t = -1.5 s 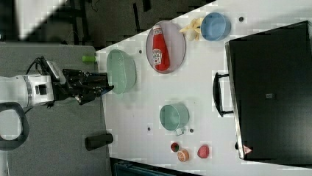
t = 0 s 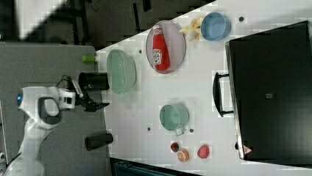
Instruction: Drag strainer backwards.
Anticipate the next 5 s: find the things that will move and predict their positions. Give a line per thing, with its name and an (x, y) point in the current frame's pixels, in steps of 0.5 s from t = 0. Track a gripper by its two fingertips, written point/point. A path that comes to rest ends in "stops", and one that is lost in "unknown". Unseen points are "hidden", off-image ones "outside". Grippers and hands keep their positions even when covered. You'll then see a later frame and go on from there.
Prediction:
green oval strainer: (121, 71) (121, 71) (121, 72) (122, 77) (124, 83) (125, 89) (127, 97) (128, 106) (129, 115) (130, 123) (130, 131)
robot gripper: (97, 103)/(109, 104) (107, 89)/(113, 97) (116, 76)/(117, 91) (123, 78)/(123, 94) (127, 83)/(127, 99) (129, 91)/(129, 107) (130, 100)/(130, 116) (131, 109)/(131, 125) (133, 119)/(132, 135) (133, 126)/(133, 142) (133, 133)/(133, 150)

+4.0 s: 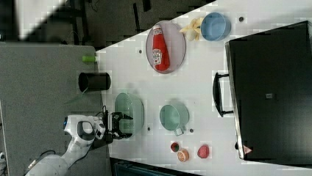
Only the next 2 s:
green oval strainer: (129, 115) (130, 123) (130, 131) (131, 134) (131, 134)
robot gripper: (133, 119)/(132, 135) (133, 126)/(133, 142) (133, 133)/(133, 150) (120, 127)/(123, 145) (102, 115)/(107, 135)

